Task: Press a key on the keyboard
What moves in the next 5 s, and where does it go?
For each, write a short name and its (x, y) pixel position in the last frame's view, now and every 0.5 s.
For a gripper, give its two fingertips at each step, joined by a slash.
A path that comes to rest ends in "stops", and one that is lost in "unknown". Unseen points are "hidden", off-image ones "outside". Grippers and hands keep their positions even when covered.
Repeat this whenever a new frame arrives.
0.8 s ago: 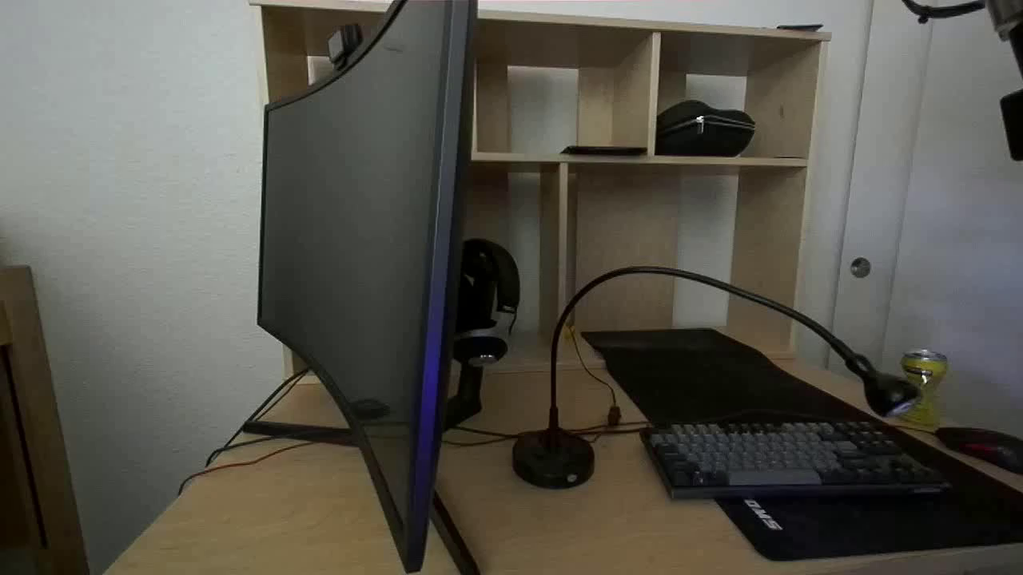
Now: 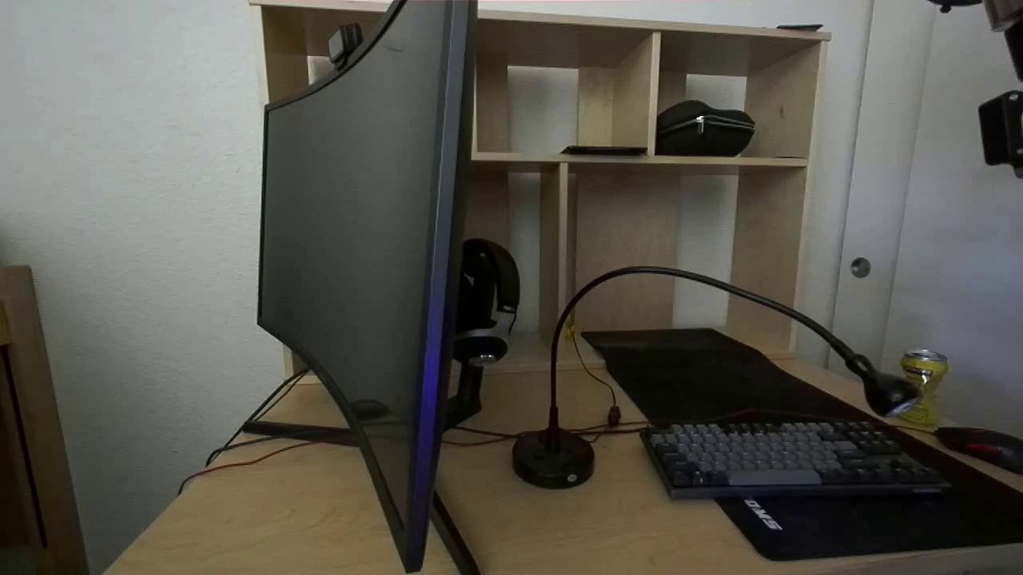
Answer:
black two-finger robot gripper: outside (986, 243)/(1021, 252) (910, 270)/(970, 282) (831, 300)/(913, 315) (823, 319)/(886, 340) (813, 348)/(849, 380) (817, 357)/(851, 390) (822, 366)/(852, 399) (828, 383)/(857, 417) (833, 398)/(862, 432) (837, 360)/(865, 392)

